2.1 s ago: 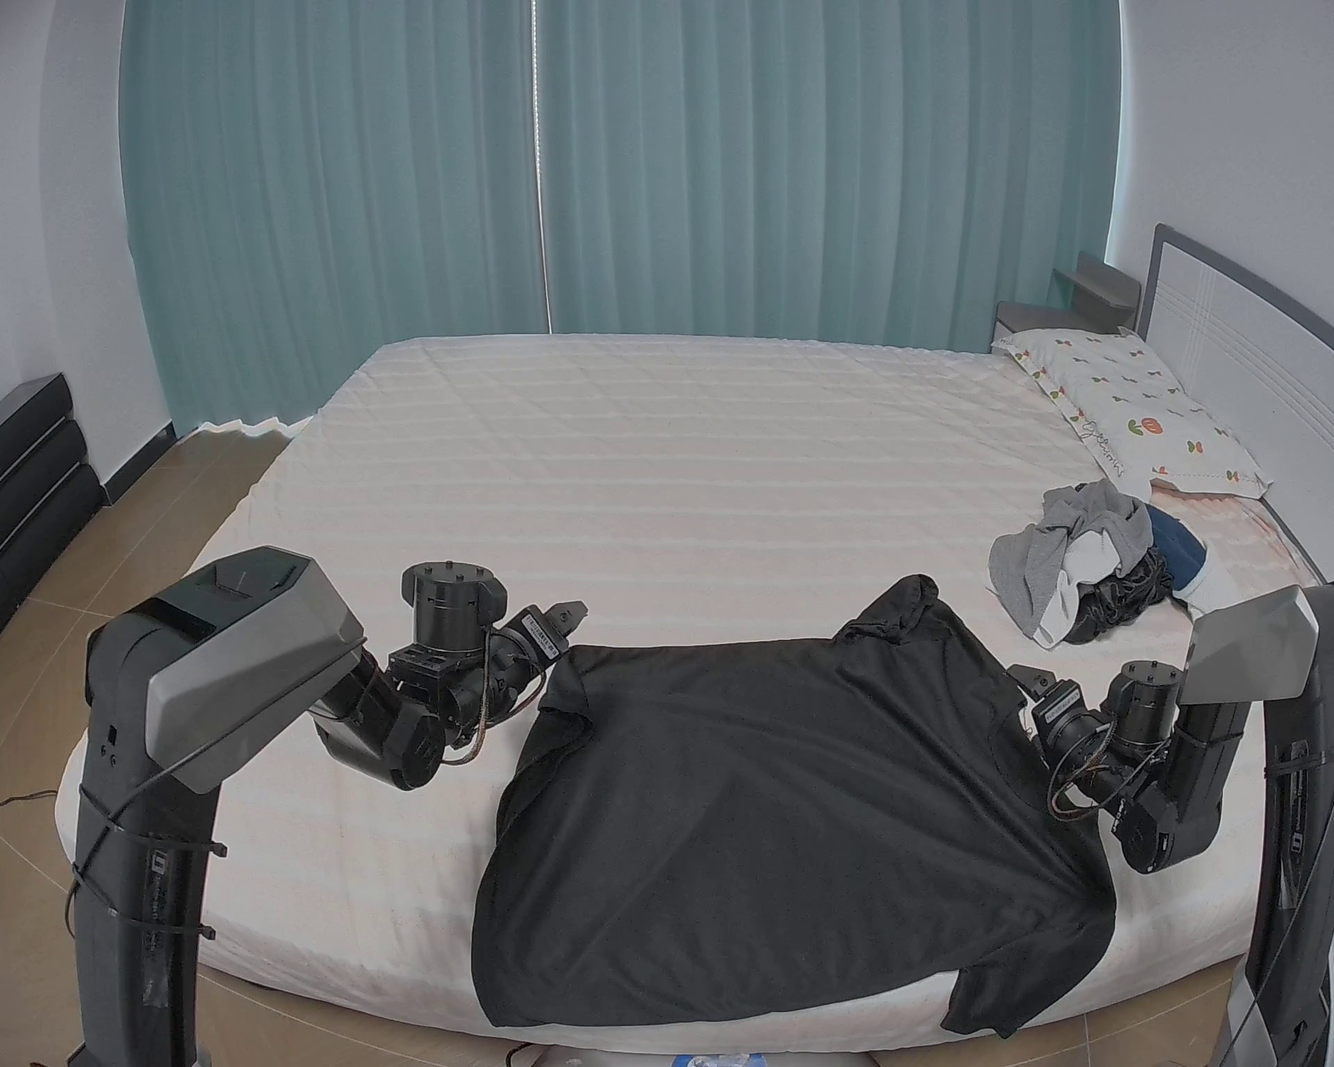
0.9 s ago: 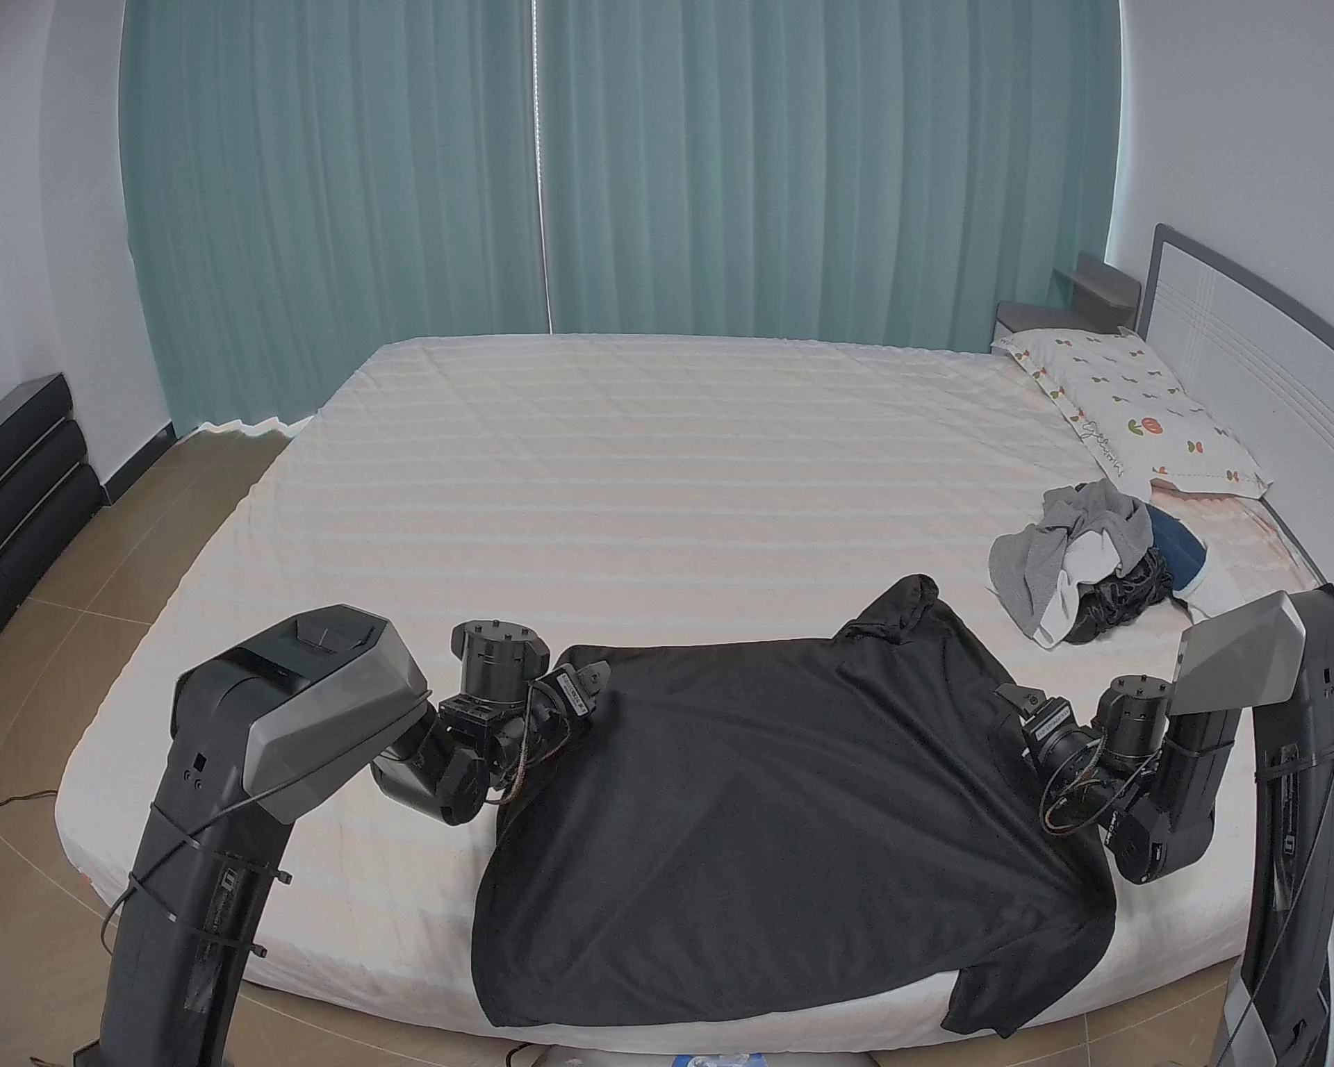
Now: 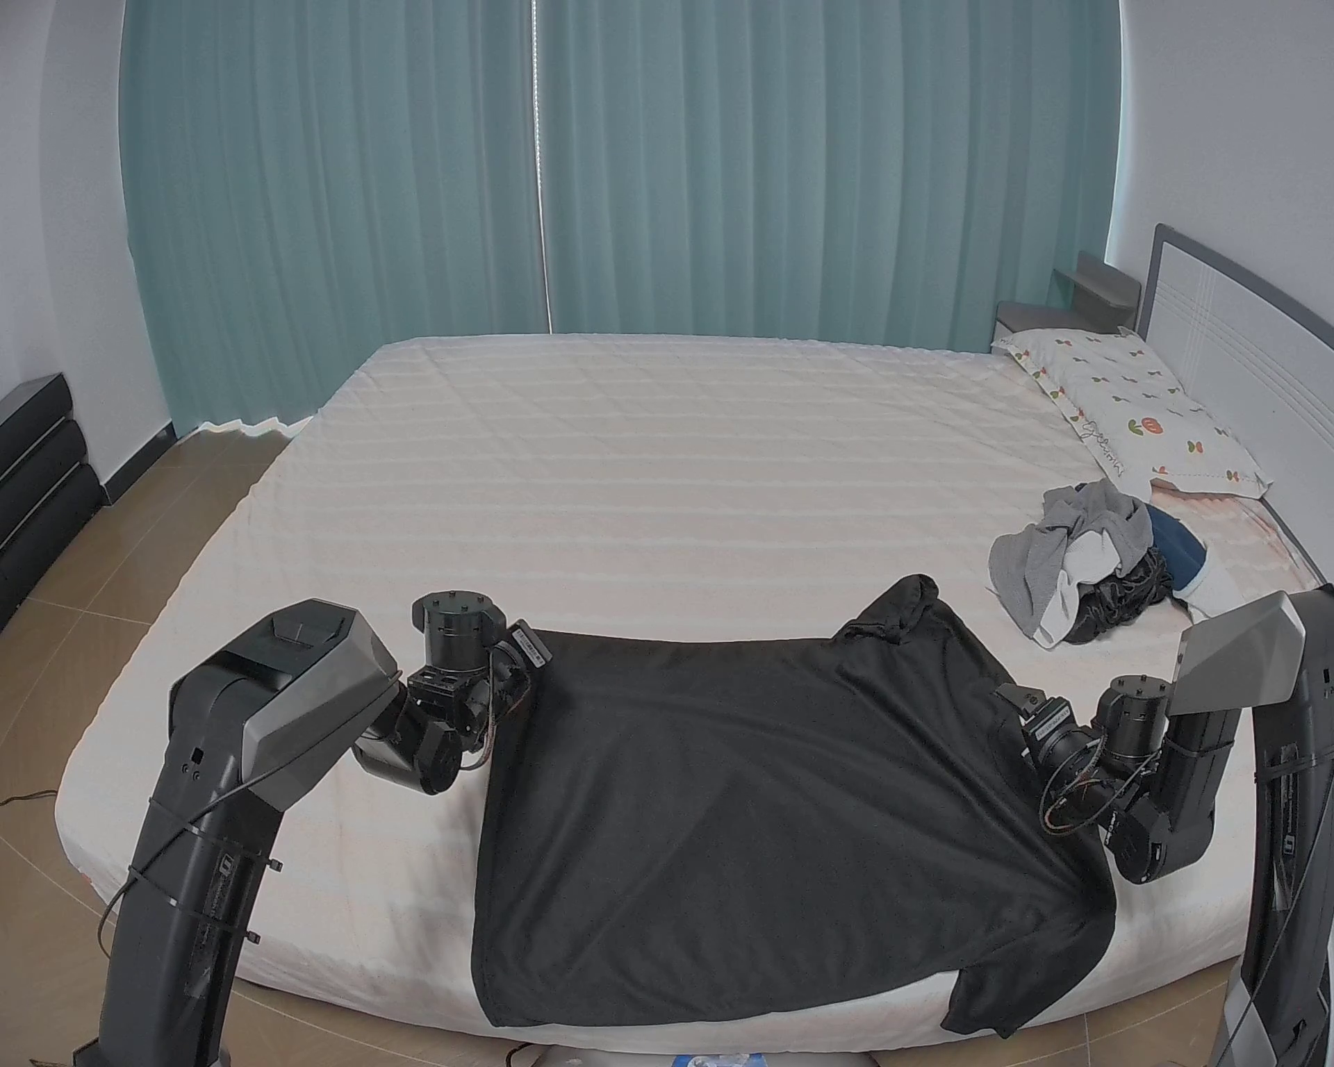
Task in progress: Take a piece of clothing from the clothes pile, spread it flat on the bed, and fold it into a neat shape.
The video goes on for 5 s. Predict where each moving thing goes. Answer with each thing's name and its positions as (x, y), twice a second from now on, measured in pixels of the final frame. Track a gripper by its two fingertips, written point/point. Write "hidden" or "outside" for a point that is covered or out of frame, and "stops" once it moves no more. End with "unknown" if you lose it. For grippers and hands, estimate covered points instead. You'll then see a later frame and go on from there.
robot's left gripper: (517, 639)/(522, 636) (498, 626)/(502, 623) (472, 651)/(529, 606) (471, 676)/(521, 618) (470, 675)/(518, 613) (472, 679)/(521, 618) (473, 678)/(521, 616) (473, 678)/(522, 617) (476, 691)/(532, 637) (503, 683)/(563, 634) (529, 666)/(533, 662)
robot's right gripper: (1006, 685)/(1031, 750) (1006, 686)/(1031, 751) (1006, 684)/(1031, 749) (987, 663)/(1026, 719) (977, 607)/(1026, 654) (964, 615)/(1018, 651) (966, 626)/(1001, 648) (1004, 614)/(1007, 616) (1019, 603)/(1021, 605) stops

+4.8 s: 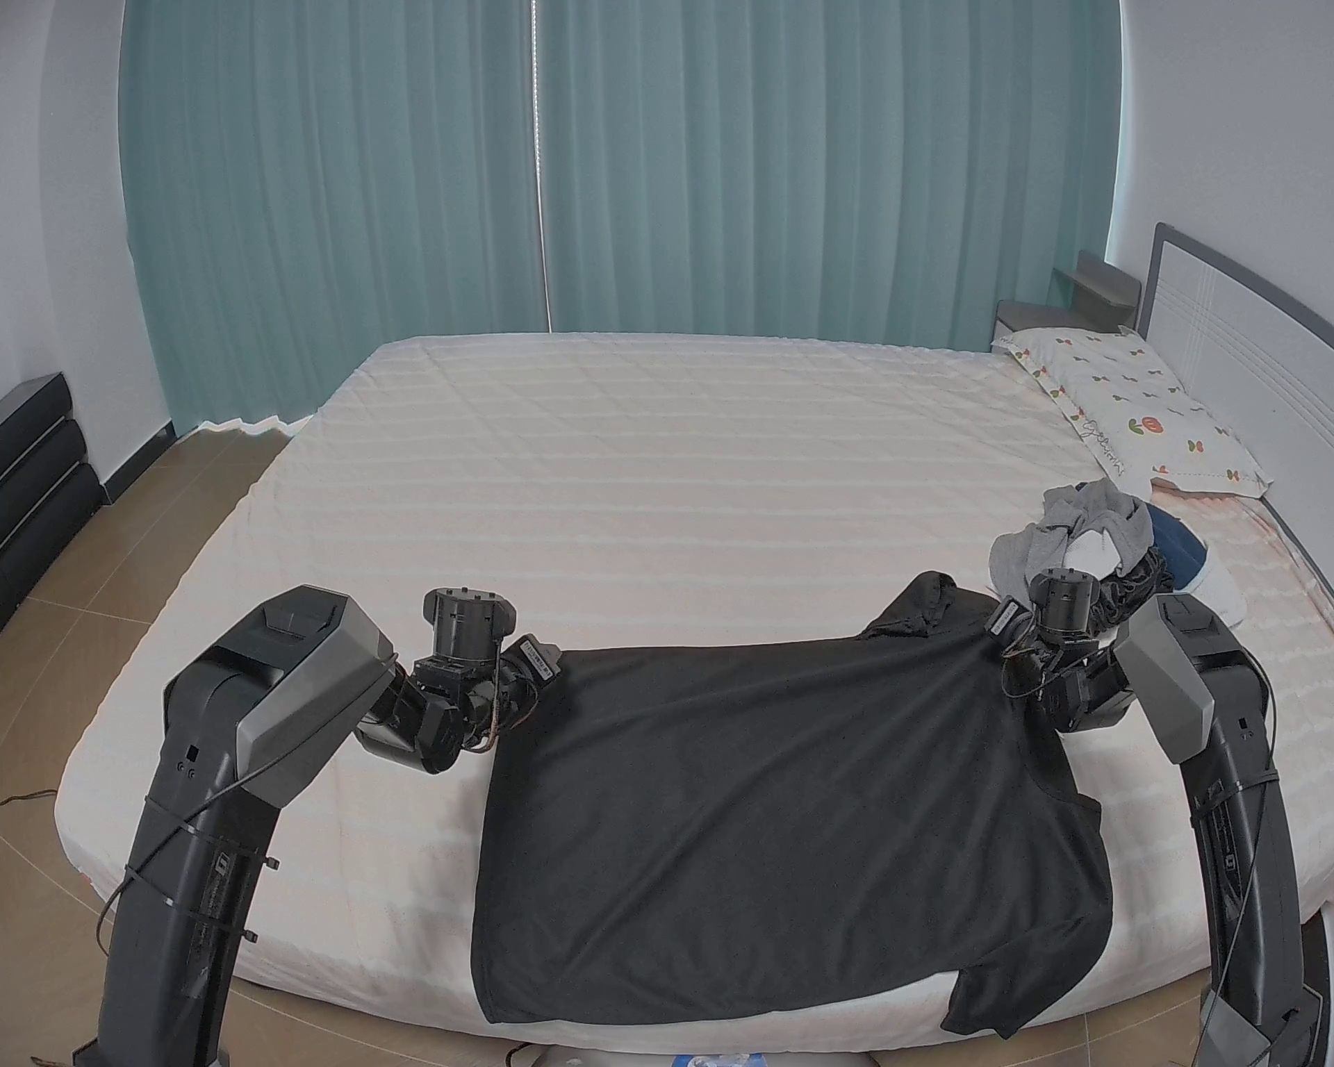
black T-shirt: (796, 817) (796, 805) (795, 779) (796, 785) (796, 792) (796, 792) (796, 792) (796, 792) (774, 794) (751, 795) (746, 761)
robot's left gripper: (516, 682)/(555, 651) (522, 640)/(525, 637) (510, 574)/(513, 572) (513, 620)/(516, 617) (484, 653)/(538, 601) (451, 657)/(506, 599) (444, 759)/(499, 695) (441, 838)/(493, 770) (450, 840)/(504, 773) (461, 842)/(516, 775) (460, 846)/(513, 777)
robot's right gripper: (1017, 611)/(1020, 613) (1021, 594)/(1024, 597) (1024, 571)/(1026, 573) (1014, 597)/(1016, 599) (996, 596)/(1044, 637) (1026, 621)/(1071, 670) (1039, 703)/(1074, 761) (1037, 762)/(1064, 827) (1036, 791)/(1063, 856) (1040, 806)/(1071, 860) (1031, 823)/(1065, 866)

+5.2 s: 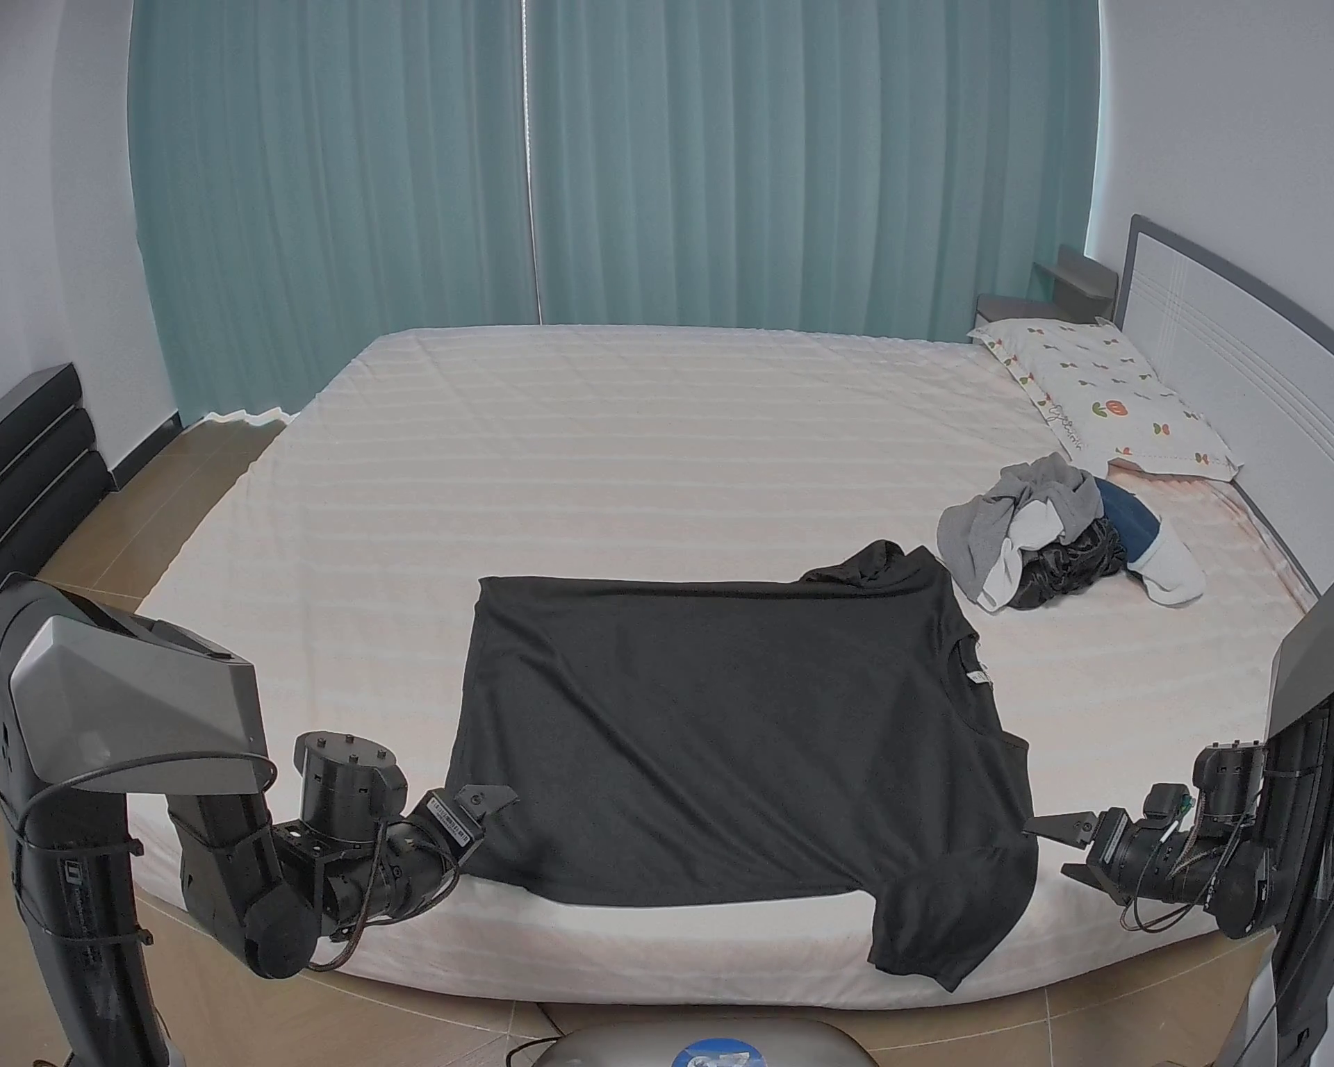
black T-shirt: (750, 734) (750, 713) (750, 709) (750, 709) (746, 707) (742, 706) (740, 706) (744, 709) (746, 713) (748, 721) (750, 744)
robot's left gripper: (452, 859)/(509, 793) (402, 860)/(468, 809) (426, 844)/(495, 800) (433, 834)/(506, 798) (451, 833)/(455, 831) (426, 839)/(430, 837) (425, 843)/(429, 841) (424, 844)/(428, 842) (420, 853)/(425, 851) (410, 864)/(415, 863) (399, 894)/(404, 893)
robot's right gripper: (1032, 822)/(1067, 864) (1030, 795)/(1066, 836) (1025, 795)/(1065, 830) (1015, 801)/(1054, 836) (1014, 805)/(1054, 839) (1001, 815)/(1048, 843) (992, 803)/(1036, 827) (1032, 817)/(1035, 819) (1038, 829)/(1040, 830) (1048, 845)/(1050, 846) (1055, 873)/(1057, 873)

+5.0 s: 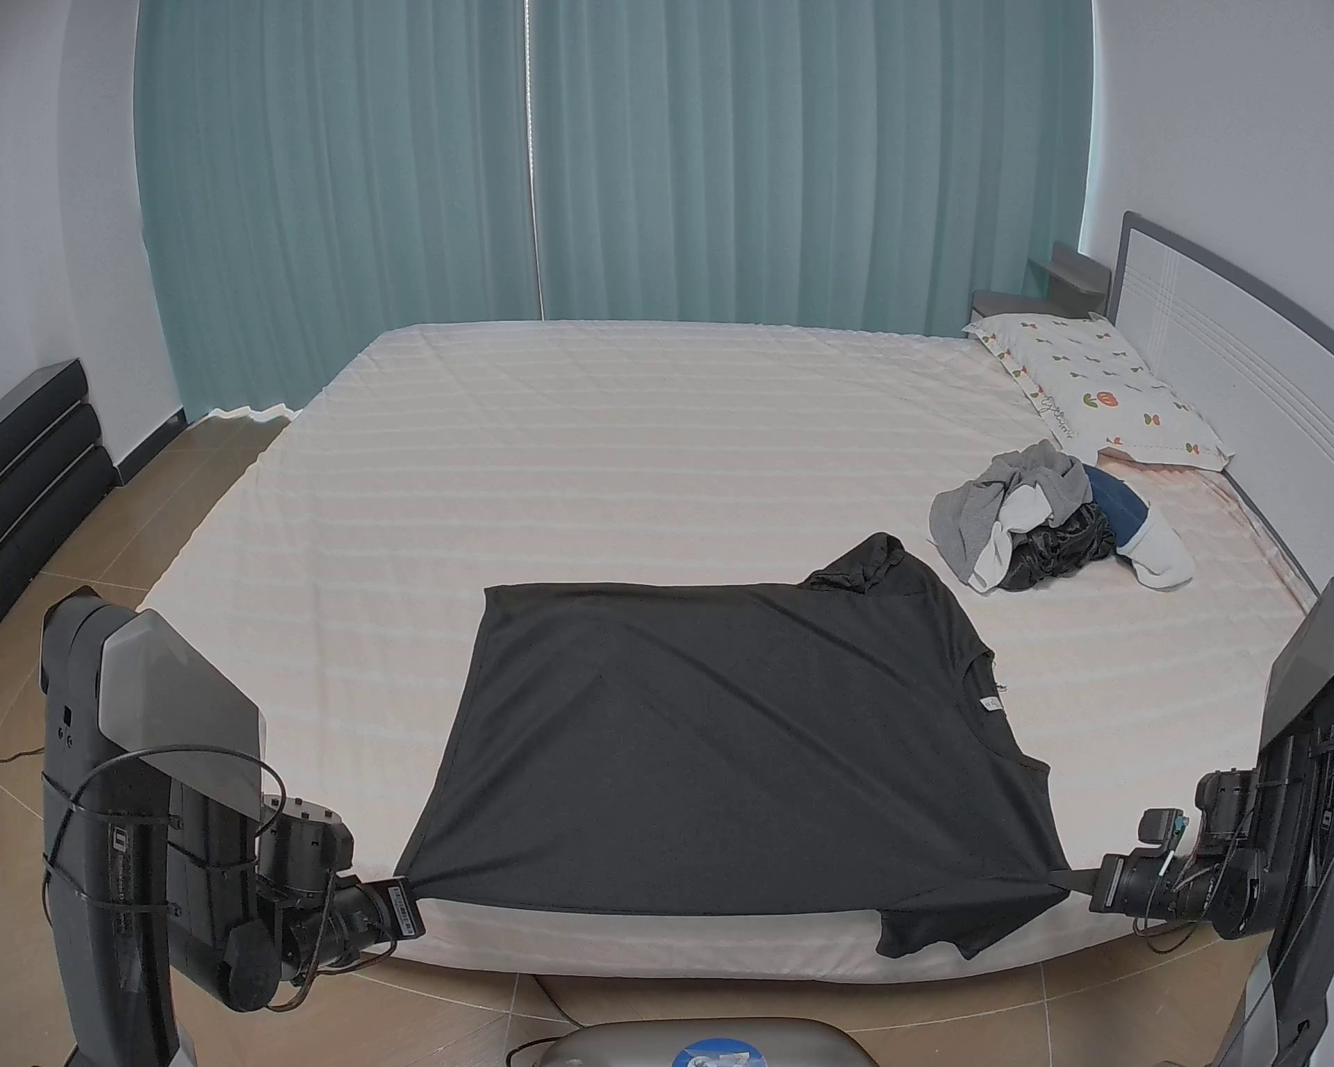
robot's left gripper: (399, 894)/(404, 893) (390, 917)/(395, 917) (395, 861)/(400, 860) (388, 780)/(392, 778) (393, 790)/(397, 788) (385, 803)/(389, 800) (371, 847)/(375, 845) (359, 886)/(365, 885) (381, 783)/(385, 780) (408, 739)/(412, 736) (432, 735)/(436, 731)
robot's right gripper: (1055, 873)/(1057, 873) (1069, 873)/(1071, 873) (1054, 836)/(1057, 836) (1041, 759)/(1043, 760) (1057, 723)/(1059, 724) (1078, 796)/(1081, 796) (1092, 857)/(1094, 857) (1089, 877)/(1092, 876) (1077, 800)/(1080, 800) (1051, 722)/(1054, 723) (1024, 709)/(1027, 711)

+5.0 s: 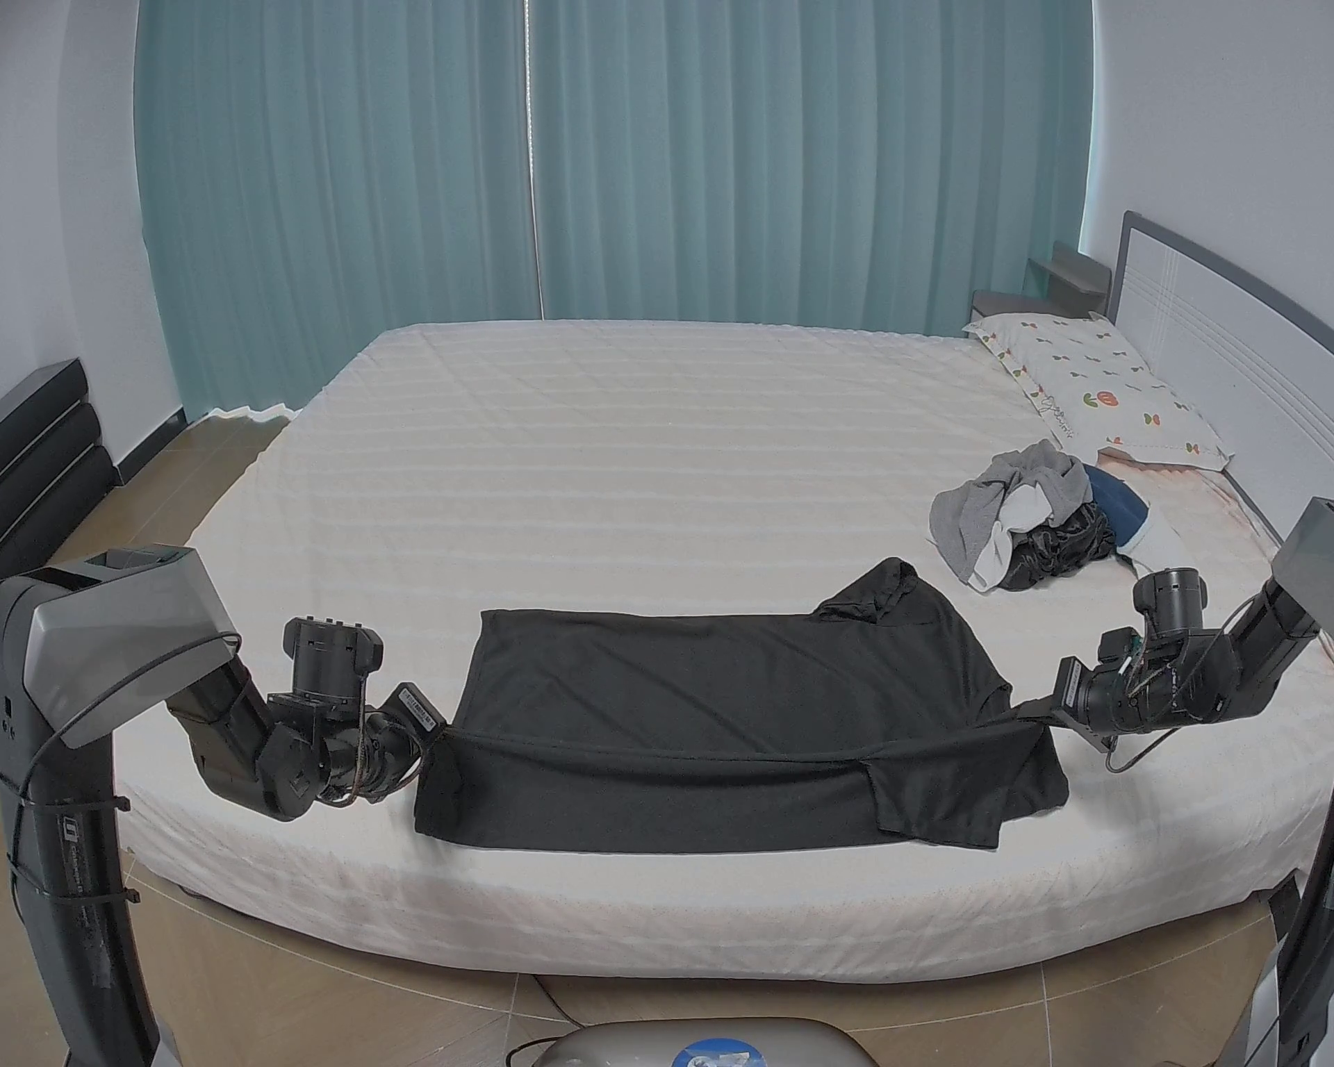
robot's left gripper: (432, 735)/(436, 731) (438, 736)/(442, 733) (411, 763)/(459, 696) (402, 766)/(445, 696) stops
robot's right gripper: (1024, 709)/(1027, 711) (1004, 713)/(1011, 719) (992, 684)/(1037, 729) (995, 730)/(1044, 776) (960, 732)/(1010, 765) (952, 755)/(1002, 787) (972, 772)/(984, 780) (988, 762)/(991, 764) (998, 751)/(1000, 753) (998, 746)/(1000, 748) (992, 731)/(1010, 745)

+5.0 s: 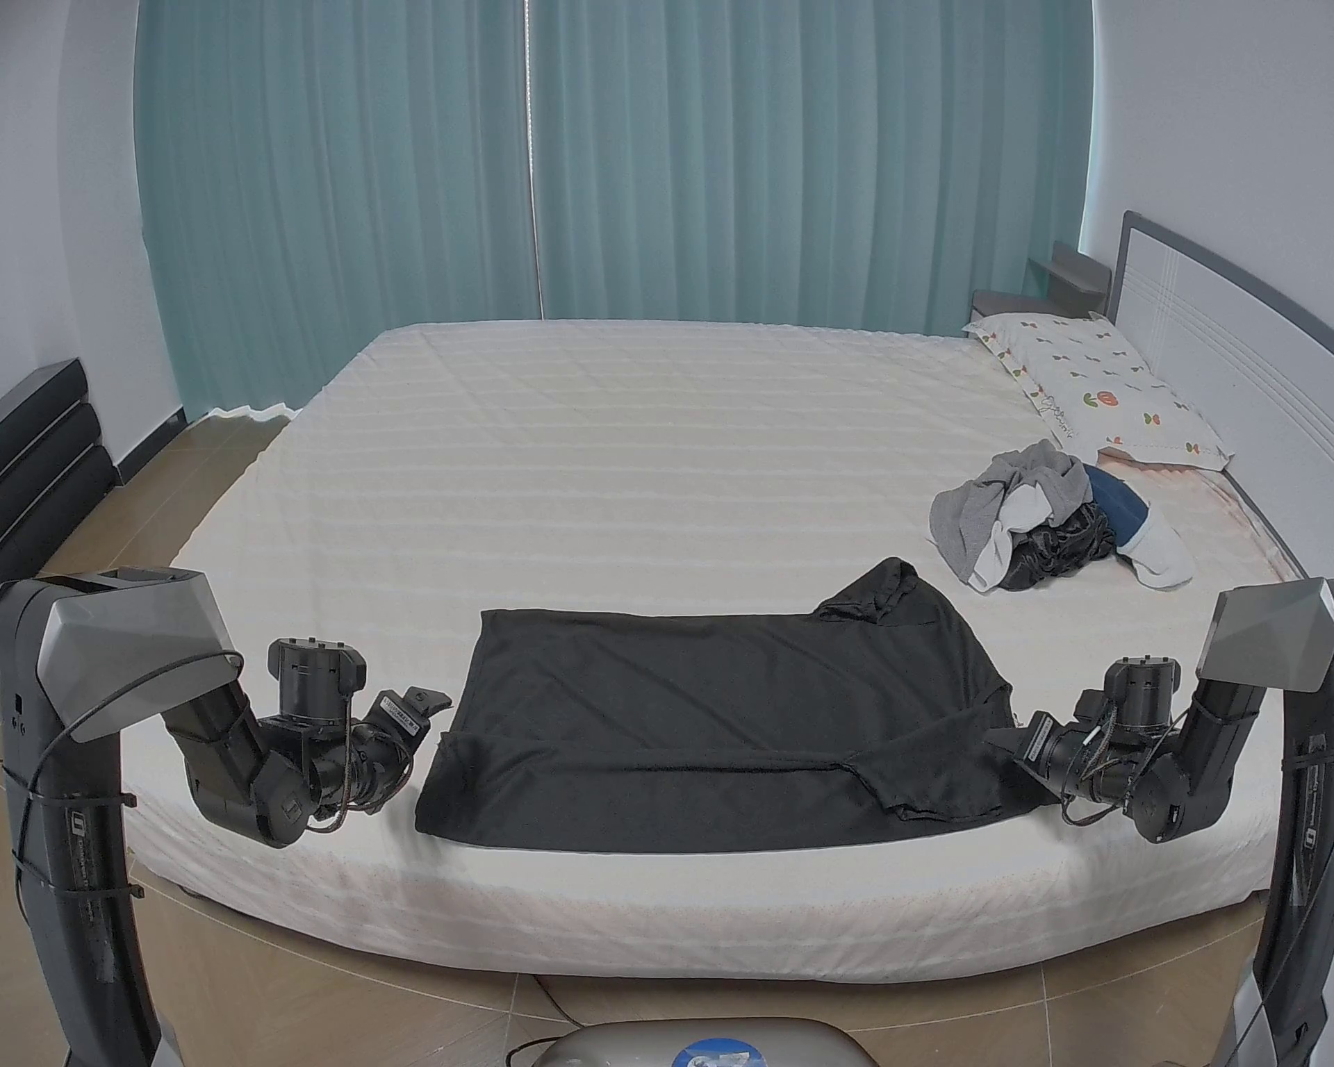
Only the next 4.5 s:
black T-shirt: (744, 725) (744, 725) (744, 749) (744, 762) stops
robot's left gripper: (403, 770)/(447, 701) (403, 770)/(446, 701) (402, 768)/(446, 698) (417, 775)/(476, 720) (424, 779)/(489, 734) (441, 769)/(460, 759) (444, 759)/(448, 756) stops
robot's right gripper: (992, 731)/(1010, 745) (1025, 671)/(1048, 737) (1032, 665)/(1055, 728) (1010, 694)/(1040, 749) (999, 714)/(1034, 762) (998, 713)/(1033, 761) (992, 693)/(1030, 734) (968, 729)/(1010, 758) (1000, 734)/(1003, 735) (1010, 729)/(1012, 731)

